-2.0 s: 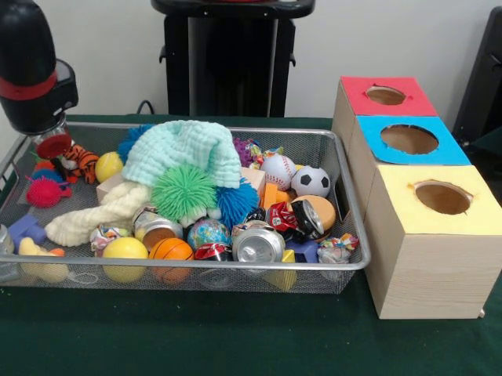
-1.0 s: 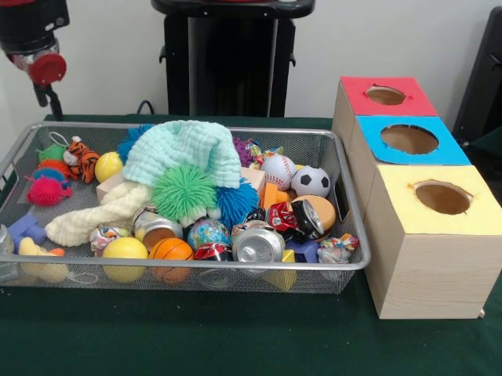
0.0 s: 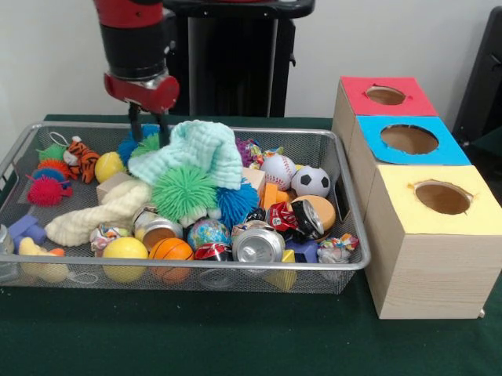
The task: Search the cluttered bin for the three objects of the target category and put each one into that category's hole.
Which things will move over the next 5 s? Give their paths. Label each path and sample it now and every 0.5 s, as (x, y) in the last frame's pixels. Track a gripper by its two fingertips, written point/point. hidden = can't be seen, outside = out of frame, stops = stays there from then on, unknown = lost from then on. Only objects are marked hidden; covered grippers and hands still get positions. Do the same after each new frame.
mint green cloth: (189, 154) (206, 158) (200, 159) (202, 162) (196, 161) (175, 165) (160, 166) (157, 166) (154, 166) stops
cream cloth: (100, 213) (105, 210) (100, 214) (99, 215) (96, 215) (90, 216) (86, 216) (85, 217) stops
green spiky ball: (155, 155) (163, 160) (151, 168) (153, 172) (141, 170) (109, 172) (95, 171) (92, 173) (89, 174) (88, 174) (85, 173)
green spiky ball: (184, 194) (185, 194) (184, 195) (184, 197) (181, 195) (177, 195) (172, 197) (170, 198) stops
blue spiky ball: (142, 147) (143, 148) (140, 150) (136, 150) (132, 150) (113, 150) (100, 146) stops
wooden cube: (115, 192) (115, 192) (109, 193) (103, 195) (92, 195) (60, 194) (46, 198) (41, 200) stops
yellow tennis ball: (112, 168) (112, 168) (109, 169) (104, 171) (102, 172) (81, 163) (66, 160) (63, 158) (61, 157) stops
gripper: (154, 147)/(134, 139) (190, 163)/(170, 155) (176, 186)/(165, 182) (173, 192)/(173, 192) (159, 185)/(159, 185) (121, 183)/(121, 183) (112, 183)/(112, 183) (105, 185)/(105, 185) (104, 186)/(104, 186) (99, 185)/(99, 185) (98, 186)/(98, 186)

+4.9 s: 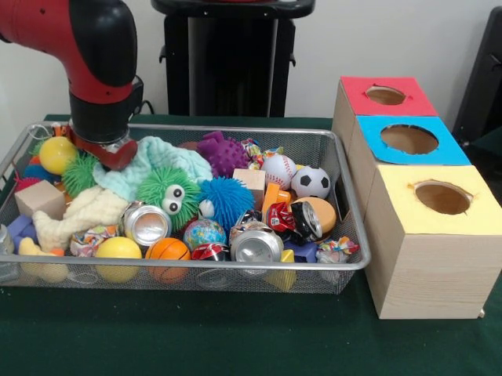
mint green cloth: (151, 165) (152, 162) (143, 129) (162, 110) (188, 91) (204, 61) (204, 45) (223, 30) (249, 16) (252, 16) (244, 23)
cream cloth: (82, 217) (84, 214) (88, 188) (107, 149) (139, 126) (165, 105) (165, 92) (178, 77) (206, 67) (206, 69) (197, 74)
green spiky ball: (85, 175) (85, 165) (93, 90) (127, 52) (155, 26) (161, 4) hidden hidden hidden hidden hidden
blue spiky ball: (97, 146) (106, 141) hidden hidden (169, 110) (157, 110) stops
yellow tennis ball: (59, 156) (55, 153) (70, 157) stops
gripper: (98, 186)/(98, 186) (99, 159)/(99, 159) (103, 84)/(103, 84) (134, 45)/(134, 45) (166, 26)/(166, 26) outside outside outside outside outside outside

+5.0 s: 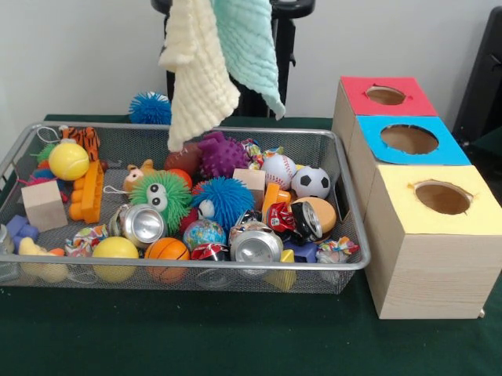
mint green cloth: (244, 23) (228, 49) (206, 70) (182, 114) (163, 142) (148, 152) (132, 159) (125, 168) stops
cream cloth: (197, 74) (191, 103) (177, 133) (153, 172) (131, 196) (118, 204) (109, 207) (104, 211) stops
green spiky ball: hidden (169, 0) (153, 9) (125, 56) (93, 103) (68, 117) (42, 132) (31, 159) (30, 166) stops
gripper: outside outside outside (141, 48)/(141, 48) (107, 102)/(107, 102) (86, 111)/(86, 111) (49, 126)/(47, 125) (44, 138)/(23, 124) (61, 129)/(41, 115) (96, 126)/(77, 112) (128, 151)/(107, 139)

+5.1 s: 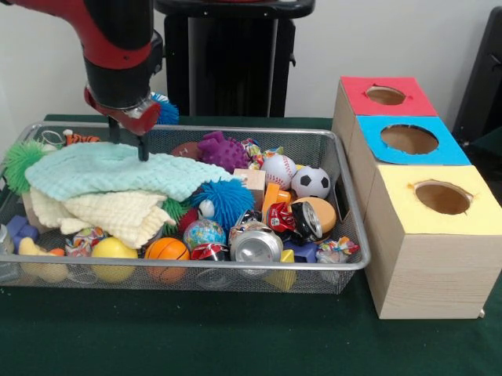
mint green cloth: (125, 171) (132, 172) (158, 175) (163, 173) (161, 174) stops
crushed black and red can: (293, 220) (293, 220) (293, 220) (291, 226) (291, 226) (291, 226) (291, 226) (291, 226) (296, 226) (306, 226) (308, 230)
gripper: (137, 156)/(116, 144) (167, 164)/(146, 153) (207, 179)/(185, 169) (217, 189)/(195, 178) (219, 180)/(197, 168) (231, 147)/(208, 134) (233, 149)/(208, 135) (241, 199)/(215, 186) (264, 228)/(238, 215) (303, 234)/(275, 223) (318, 241)/(291, 229)

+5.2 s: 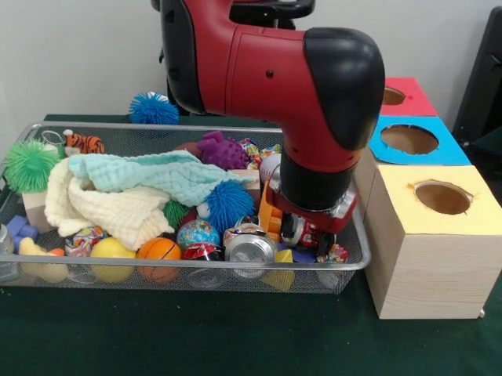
cream cloth: (107, 207) (107, 207) (107, 207) (107, 207) (105, 207) (103, 208) (103, 208) (103, 208) (103, 208) (101, 207) (96, 205)
blue spiky ball: (227, 205) (227, 205) (227, 205) (227, 205) (223, 202) (218, 199) (219, 200) (221, 203) (221, 203) (216, 203) (213, 199)
yellow ball: (113, 259) (113, 259) (113, 259) (113, 259) (111, 260) (109, 260) (109, 260) (109, 260) (109, 260) (98, 259) (72, 253)
small orange basketball: (159, 261) (159, 261) (159, 261) (159, 261) (157, 261) (155, 261) (155, 261) (155, 261) (155, 261) (145, 261) (120, 254)
globe ball: (198, 239) (198, 239) (198, 239) (198, 239) (195, 238) (190, 237) (190, 237) (190, 237) (190, 237) (184, 236) (169, 234)
crushed silver can: (249, 251) (249, 251) (250, 251) (250, 251) (247, 247) (242, 239) (243, 243) (244, 249) (244, 251) (234, 251) (208, 246)
crushed black and red can: (307, 232) (307, 240) (307, 238) (288, 224) (282, 222) (276, 217) (277, 217) (279, 220) (277, 217) (273, 210) (272, 201)
crumpled colourful wrapper: (332, 262) (333, 266) (333, 262) (333, 266) (327, 264) (322, 259) (324, 257) (329, 254) (326, 245) (304, 234) (258, 221)
gripper: (311, 251)/(284, 239) (316, 267)/(289, 255) (331, 264)/(315, 257) (324, 274)/(324, 274) (321, 279)/(321, 279) (325, 278)/(298, 266) (326, 276)/(299, 264) (311, 264)/(311, 264) (295, 245)/(295, 245) (265, 242)/(265, 242) (210, 228)/(210, 228)

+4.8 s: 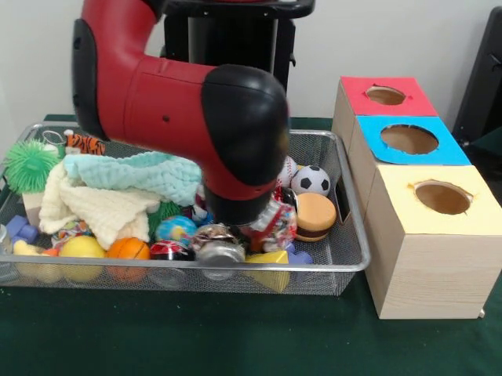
cream cloth: (97, 207) (94, 202) (82, 198) (78, 195) (79, 194) (82, 193) (82, 193) (82, 193) (82, 196) stops
green spiky ball: (156, 206) (151, 202) (137, 199) (135, 196) (136, 196) stops
blue spiky ball: (212, 204) (216, 192) (217, 209) (213, 212) (213, 213) (213, 213) (213, 213) (213, 213) (213, 213) (217, 213) (218, 214)
yellow ball: (82, 258) (58, 246) (40, 240) stops
small orange basketball: (129, 260) (106, 244) (89, 238) stops
globe ball: (177, 235) (158, 233) (135, 230) (130, 222) (130, 221) (132, 220) (133, 221) (134, 224) (136, 230) (140, 233) (140, 234)
crushed silver can: (218, 251) (192, 240) (179, 252) stops
crumpled colourful wrapper: (278, 227) (229, 211) (166, 194) (136, 187) (134, 185) (137, 185) (137, 185) (140, 186) (152, 190) (175, 191) (183, 191)
gripper: (233, 237)/(233, 237) (188, 216)/(188, 216) (130, 205)/(130, 205) (92, 193)/(92, 193) (94, 193)/(94, 193) (105, 194)/(105, 194) (104, 201)/(104, 201) (105, 205)/(105, 205) (111, 214)/(111, 214) (133, 205)/(133, 205) (137, 195)/(137, 195)

